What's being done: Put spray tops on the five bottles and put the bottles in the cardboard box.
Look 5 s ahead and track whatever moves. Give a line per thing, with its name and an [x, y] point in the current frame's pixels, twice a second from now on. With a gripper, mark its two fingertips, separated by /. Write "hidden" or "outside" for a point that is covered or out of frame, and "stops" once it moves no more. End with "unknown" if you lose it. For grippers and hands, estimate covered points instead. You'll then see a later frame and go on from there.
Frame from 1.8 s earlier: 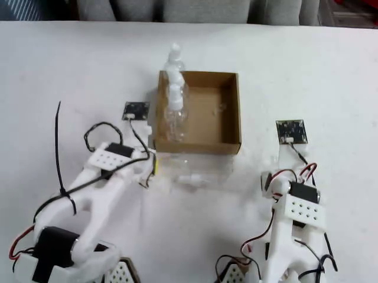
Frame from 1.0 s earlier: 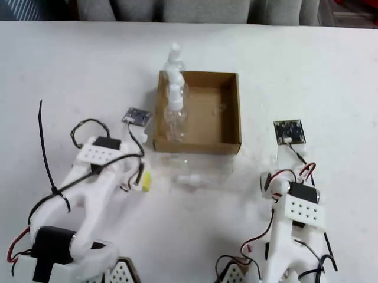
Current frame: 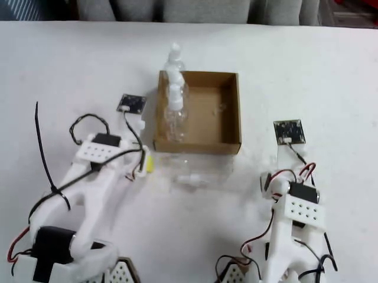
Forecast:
left gripper: [131, 154]/[150, 159] [133, 150]/[152, 155] [133, 153]/[152, 159] [138, 152]/[150, 156] stops
right gripper: [265, 175]/[282, 177] [263, 175]/[281, 176] [263, 175]/[281, 176] [263, 175]/[281, 176] [267, 176]/[284, 178] [274, 176]/[288, 180] [275, 177]/[289, 181] [282, 176]/[299, 180] [276, 171]/[301, 175] [278, 166]/[305, 169] [276, 164]/[305, 166]

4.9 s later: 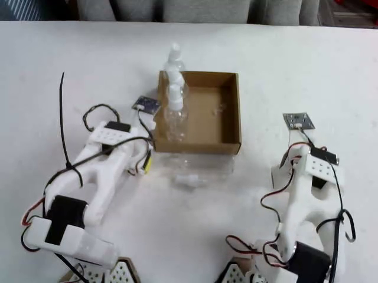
clear plastic bottle: hidden hidden hidden hidden hidden hidden hidden [226, 127] [218, 131] [206, 136] [197, 141]
white spray top: hidden hidden hidden hidden hidden hidden hidden hidden hidden [163, 44] [185, 27]
left gripper: [141, 152]/[149, 155] [141, 152]/[149, 155] [141, 152]/[149, 155] [141, 152]/[149, 155] [141, 152]/[149, 155] [141, 152]/[149, 155] [136, 147]/[145, 151] [129, 141]/[139, 144] [132, 90]/[151, 95] [152, 37]/[180, 42] [173, 23]/[202, 25]
right gripper: [276, 165]/[305, 166] [276, 162]/[304, 163] [274, 166]/[301, 165] [271, 170]/[297, 166] [274, 162]/[301, 161] [246, 153]/[272, 144] [221, 140]/[248, 128] [210, 123]/[243, 115] [201, 125]/[234, 119] [189, 132]/[222, 126] [180, 138]/[212, 130]

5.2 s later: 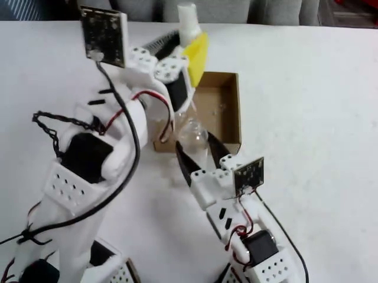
clear plastic bottle: [193, 143] [193, 143] [194, 143] [193, 145] [193, 147] [194, 147] [196, 146] [197, 146] [201, 142] [212, 127] [223, 112]
white spray top: [190, 34] [193, 45] [195, 75] [191, 97] [188, 119] [192, 118] [194, 116] [197, 114] [201, 110] [216, 96] [230, 82]
left gripper: [179, 30]/[206, 33] [184, 42]/[209, 45] [187, 73]/[209, 76] [183, 95]/[204, 99] [179, 117]/[200, 121] [183, 121]/[209, 129] [176, 127]/[200, 136] [167, 134]/[187, 142] [157, 140]/[173, 147] [148, 146]/[159, 150] [139, 151]/[145, 153]
right gripper: [177, 141]/[208, 132] [177, 141]/[208, 132] [177, 142]/[208, 132] [176, 144]/[205, 134] [175, 146]/[202, 136] [177, 145]/[206, 136] [179, 144]/[209, 135] [180, 142]/[211, 133] [184, 138]/[215, 129] [196, 118]/[228, 113] [207, 99]/[241, 97]

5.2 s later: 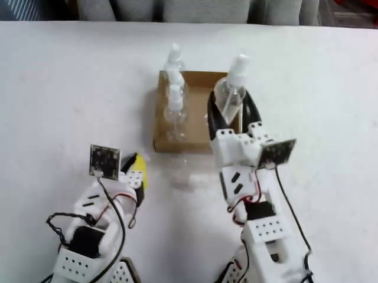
clear plastic bottle: [227, 106] [196, 101] [158, 121] [161, 137] [178, 126] [199, 112] [216, 94] [221, 81] [217, 80] [215, 82] [215, 83]
white spray top: [236, 77] [203, 65] [162, 81] [174, 106] [197, 104] [222, 97] [239, 81] [232, 63] [220, 59] stops
left gripper: [135, 153]/[139, 154] [151, 140]/[155, 141] [161, 158]/[170, 166] [158, 157]/[165, 163] [158, 156]/[164, 161] [158, 155]/[162, 157] [141, 155]/[145, 157] [116, 151]/[121, 152] stops
right gripper: [212, 91]/[246, 90] [178, 91]/[213, 86] [141, 112]/[174, 104] [147, 129]/[181, 120] [167, 119]/[203, 113] [191, 105]/[227, 103] [208, 86]/[242, 88] [209, 71]/[239, 73] [205, 70]/[231, 69] [204, 72]/[229, 70] [204, 73]/[229, 71]

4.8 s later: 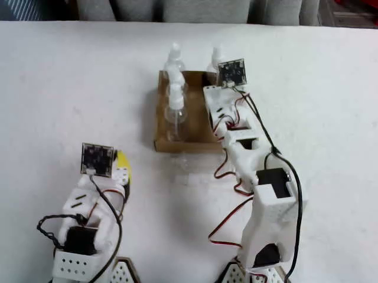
clear plastic bottle: [215, 83] [215, 83] [220, 86] [223, 87] stops
white spray top: [217, 58] [217, 58] [223, 60] [226, 61] stops
left gripper: [116, 150]/[120, 151] [116, 150]/[120, 151] [116, 150]/[120, 151] [116, 150]/[120, 151] [116, 150]/[120, 151] [116, 150]/[120, 151] [116, 150]/[120, 151] [116, 150]/[120, 151] [116, 153]/[120, 153] [116, 158]/[120, 159] [116, 160]/[120, 162]
right gripper: [204, 73]/[229, 71] [204, 73]/[229, 71] [207, 78]/[238, 74] [209, 81]/[244, 75] [209, 77]/[245, 72] [212, 75]/[251, 71] [220, 93]/[260, 87] [235, 125]/[264, 121] [236, 154]/[247, 151] [207, 179]/[222, 170] [190, 190]/[206, 169]

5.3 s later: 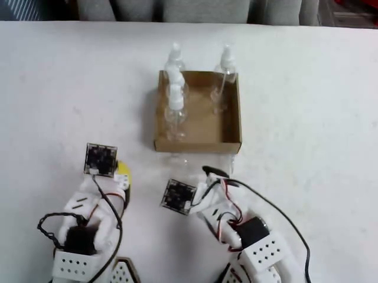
white spray top: [193, 179] [193, 179] [193, 179] [193, 179] hidden [181, 183] hidden [148, 176] stops
left gripper: [116, 160]/[120, 162] [116, 160]/[120, 162] [116, 160]/[120, 162] [116, 160]/[120, 162] [116, 160]/[120, 162] [114, 160]/[118, 161] [111, 159]/[116, 160] [111, 158]/[116, 159] [117, 157]/[121, 157] [122, 160]/[129, 161] [126, 168]/[139, 169]
right gripper: [187, 190]/[203, 167] [185, 195]/[197, 182] [191, 189]/[202, 181] [193, 183]/[202, 179] [185, 183]/[192, 178] [166, 185]/[172, 179] [149, 180]/[157, 171] [159, 175]/[171, 162] [171, 171]/[185, 156] [178, 170]/[192, 153] [182, 168]/[197, 152]

